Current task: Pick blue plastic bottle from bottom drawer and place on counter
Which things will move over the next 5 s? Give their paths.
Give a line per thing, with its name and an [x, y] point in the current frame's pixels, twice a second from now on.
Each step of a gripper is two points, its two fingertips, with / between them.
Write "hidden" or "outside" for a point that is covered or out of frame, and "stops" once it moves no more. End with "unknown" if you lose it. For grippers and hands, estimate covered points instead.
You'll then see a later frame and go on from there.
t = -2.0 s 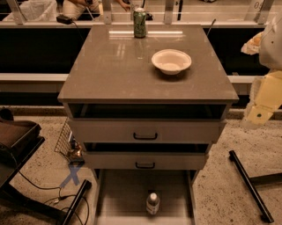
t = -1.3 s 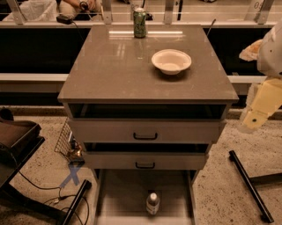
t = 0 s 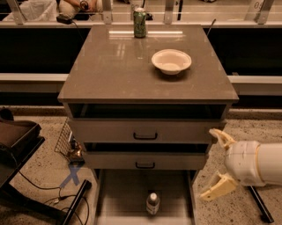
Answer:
robot gripper: [210, 131]/[200, 197] [210, 130]/[199, 195] [208, 132]/[195, 194] [204, 139]/[190, 197] [197, 151]/[189, 205] [192, 162]/[187, 212] [188, 169]/[185, 217] [183, 174]/[180, 221] [176, 178]/[173, 223] [167, 182]/[165, 223] [160, 184]/[158, 223]

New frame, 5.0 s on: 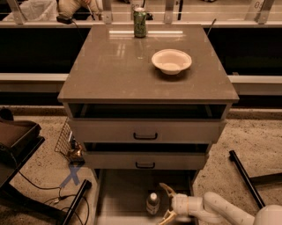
clear plastic bottle with white cap: [153, 204] [153, 204] [152, 205] [152, 205] [151, 205] [152, 202] [156, 196] [159, 192] [160, 184] [159, 176] [159, 169]
robot gripper: [160, 184]/[158, 223] [152, 188]/[149, 219] [148, 195]/[146, 211] [147, 195]/[145, 210] [147, 194]/[145, 209] [148, 191]/[146, 207] [152, 184]/[149, 200] [154, 178]/[153, 196] [155, 169]/[153, 189] [155, 161]/[152, 181] [155, 154]/[152, 176]

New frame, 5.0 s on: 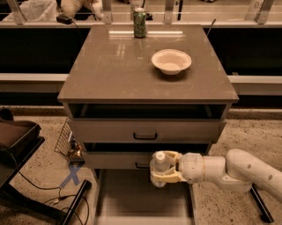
clear plastic bottle with white cap: [159, 169] [155, 157] [148, 137] [139, 100] [131, 64] [125, 45] [121, 24] [105, 25] [103, 28] [101, 30] [99, 34]
robot gripper: [155, 154]/[152, 176] [152, 140]/[147, 162] [148, 117]/[141, 142] [138, 79]/[127, 101] [130, 42]/[117, 62] [124, 27]/[111, 42] [119, 10]/[106, 18] [104, 11]/[91, 19] [101, 15]/[90, 22] [98, 19]/[87, 25] [96, 22]/[85, 28]

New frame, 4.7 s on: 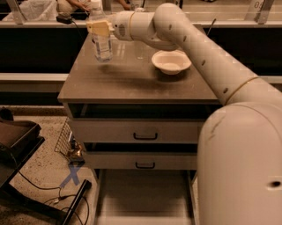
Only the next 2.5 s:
clear plastic bottle with white cap: [100, 31] [99, 35] [97, 40] stops
robot gripper: [97, 20]/[86, 26] [95, 24]/[85, 30] [94, 28]/[83, 34] [93, 28]/[83, 35] [93, 28]/[82, 35] [91, 29]/[80, 38]

